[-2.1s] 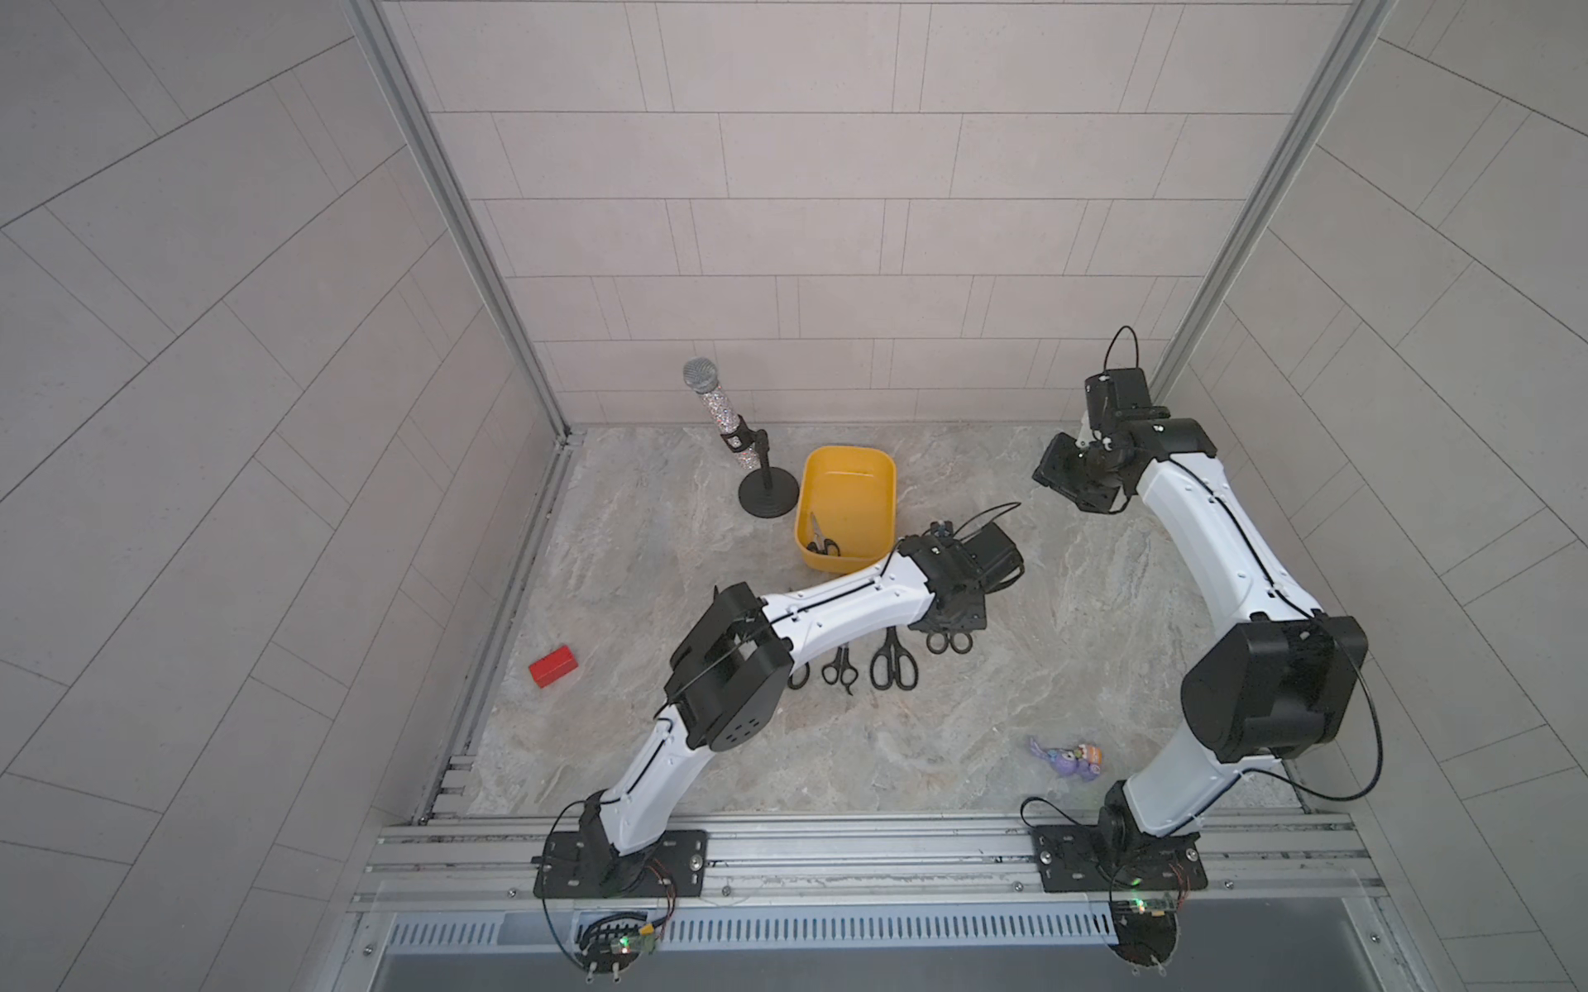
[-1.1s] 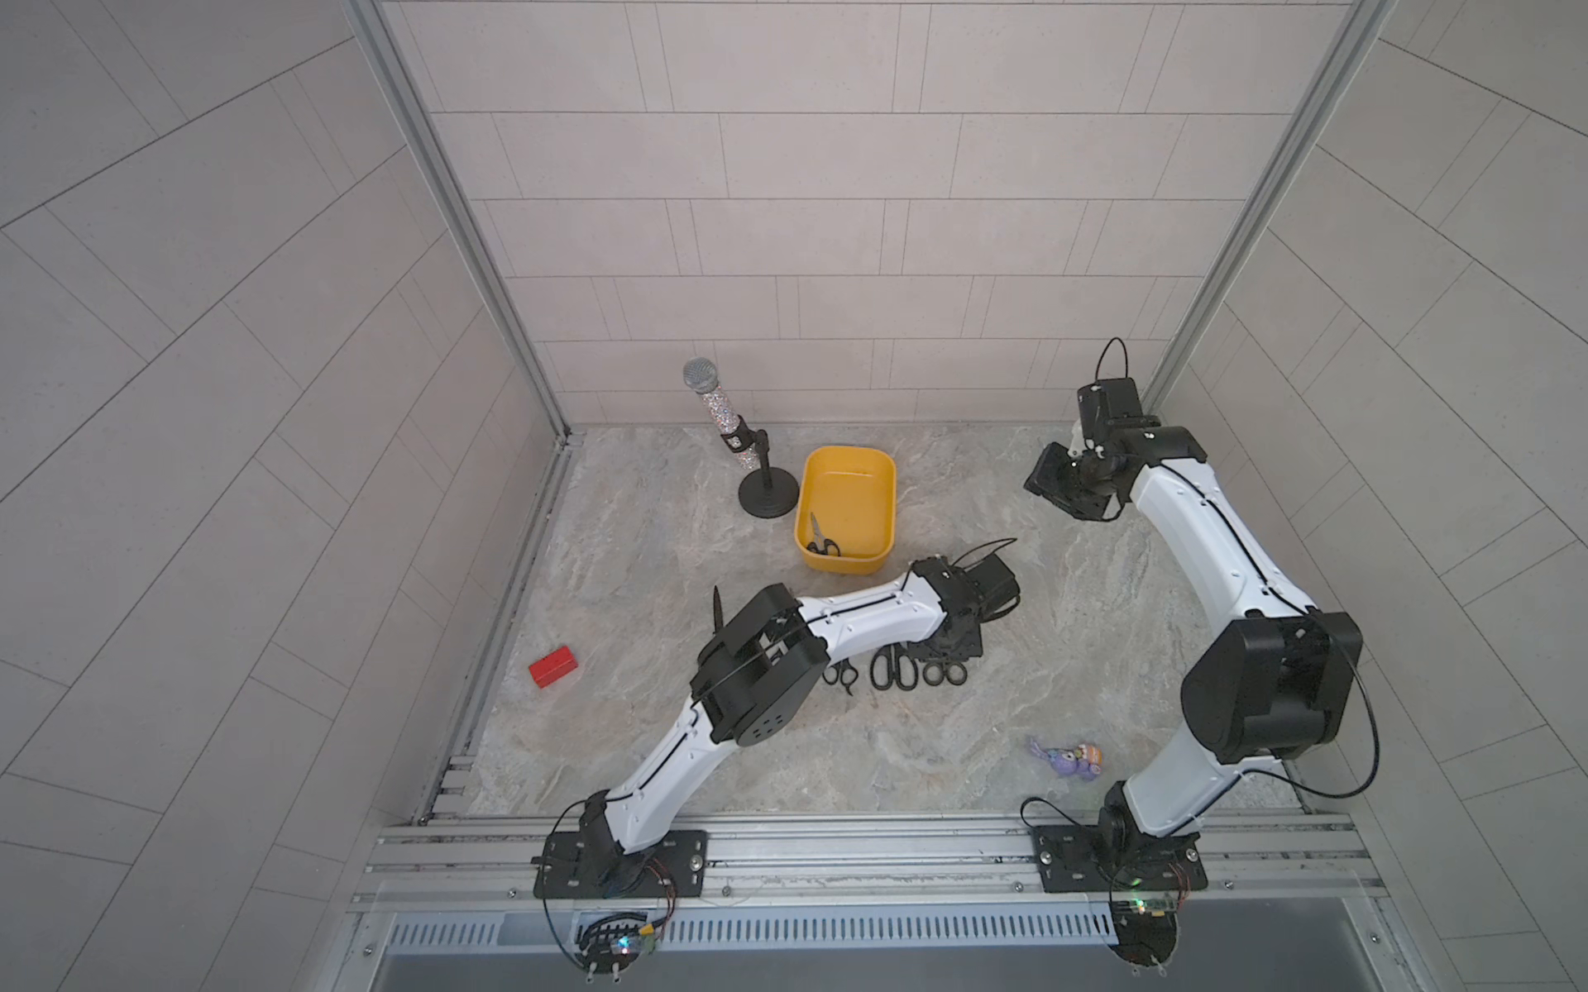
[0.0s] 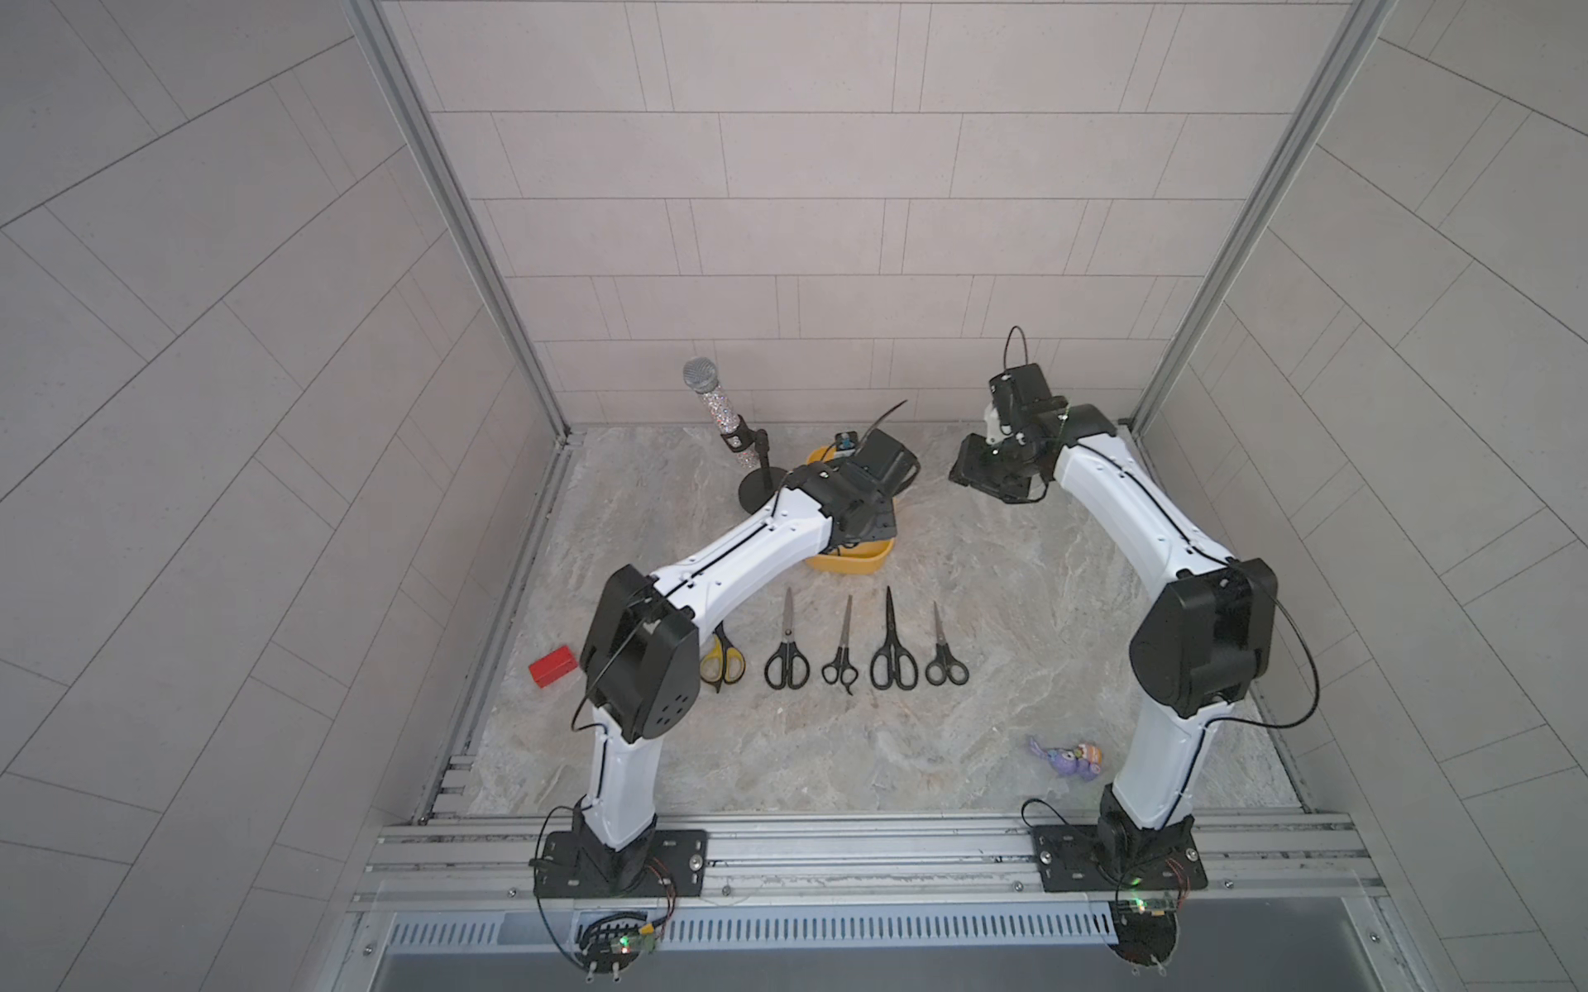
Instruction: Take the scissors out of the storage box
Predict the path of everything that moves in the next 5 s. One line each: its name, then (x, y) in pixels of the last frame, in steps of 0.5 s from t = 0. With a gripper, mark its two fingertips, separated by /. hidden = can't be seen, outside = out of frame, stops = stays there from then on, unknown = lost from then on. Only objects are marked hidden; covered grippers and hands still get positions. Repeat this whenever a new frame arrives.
yellow storage box: (846, 508) (846, 508) (846, 508) (851, 508) (886, 501) stops
small black-handled scissors: (821, 538) (821, 538) (821, 538) (826, 538) (861, 529) (871, 526) (872, 526) (877, 525) stops
left gripper: (849, 533)/(873, 533) (804, 529)/(828, 529) (790, 526)/(812, 526) (784, 526)/(807, 526) (782, 526)/(804, 526) (779, 526)/(801, 526) (773, 527)/(795, 527) (766, 528)/(788, 528) stops
right gripper: (960, 479)/(983, 489) (899, 497)/(923, 503) (889, 512)/(909, 515) (895, 518)/(906, 518) (931, 509)/(940, 509) (911, 496)/(930, 496) (880, 510)/(899, 509) stops

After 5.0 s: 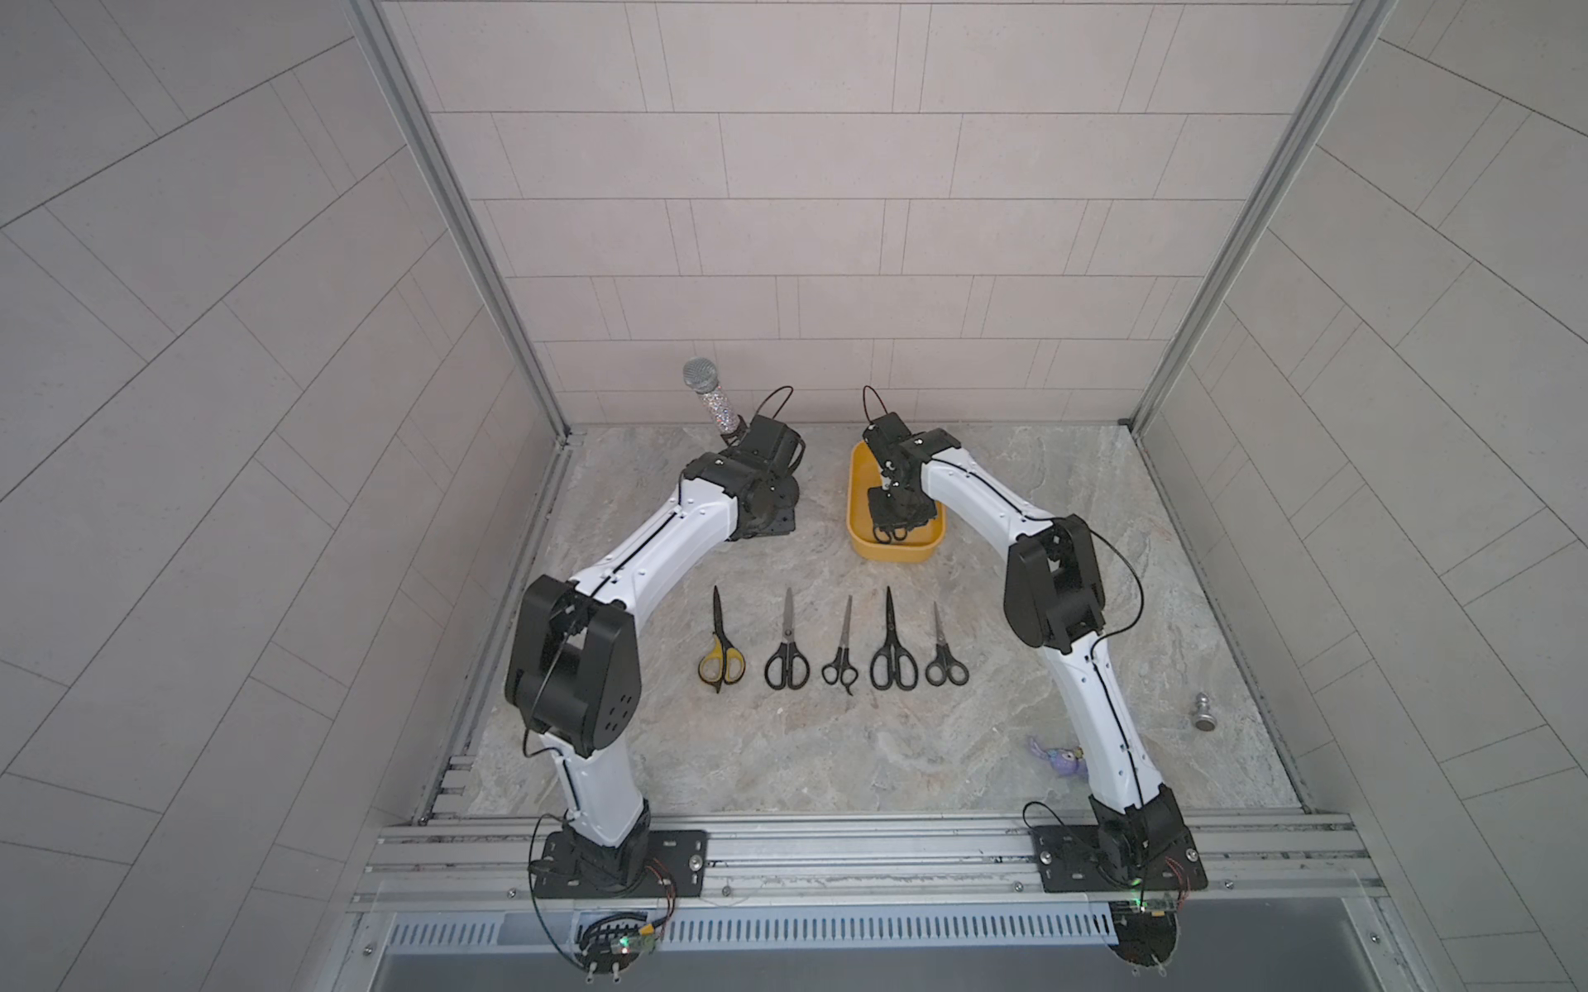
small black-handled scissors: (888, 521) (888, 521) (888, 521) (889, 513) (891, 501) (921, 496) (1005, 570) (996, 608) (987, 643) stops
left gripper: (757, 528)/(779, 528) (757, 526)/(779, 526) (757, 526)/(779, 526) (759, 518)/(781, 518) (762, 511)/(784, 511) (765, 509)/(788, 509) (782, 511)/(804, 511) stops
right gripper: (878, 521)/(898, 518) (878, 523)/(898, 520) (882, 521)/(894, 519) (884, 513)/(894, 510) (886, 501)/(896, 498) (916, 494)/(926, 491) (1000, 568)/(1010, 566) (991, 605)/(1001, 603) (982, 641)/(992, 638) (978, 646)/(991, 643) (985, 589)/(1008, 587)

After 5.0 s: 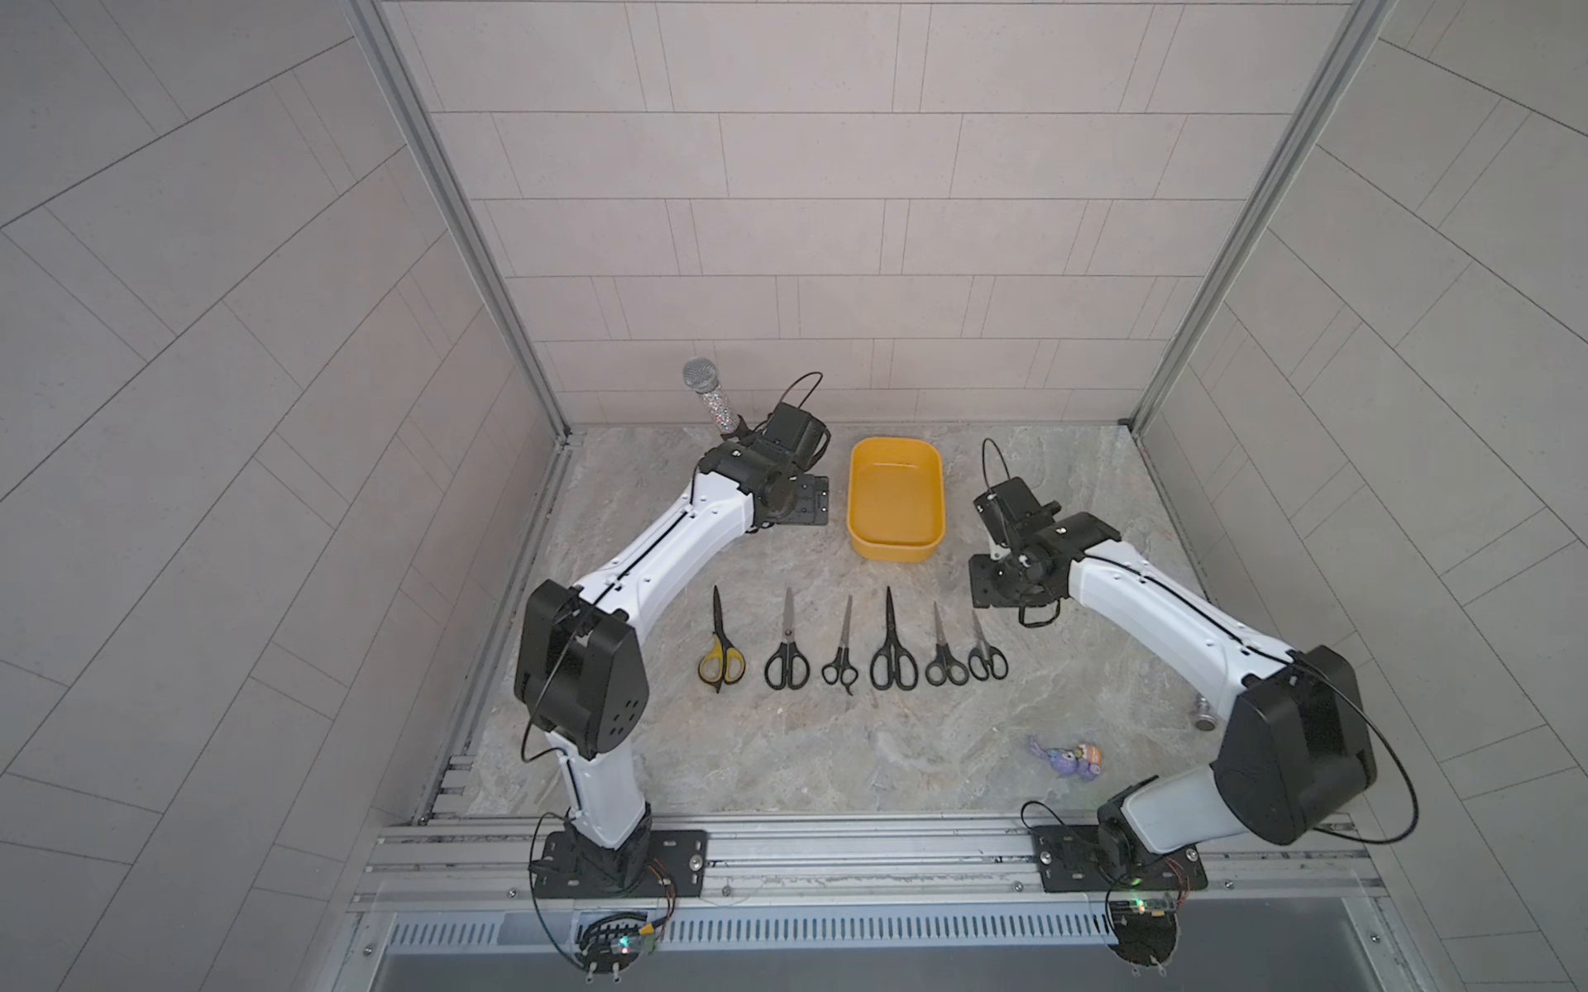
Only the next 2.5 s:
left gripper: (791, 516)/(816, 516) (680, 521)/(702, 518) (631, 565)/(656, 562) stops
right gripper: (980, 593)/(1002, 590) (1057, 538)/(1079, 546) (1074, 568)/(1097, 576) (1054, 578)/(1076, 586) stops

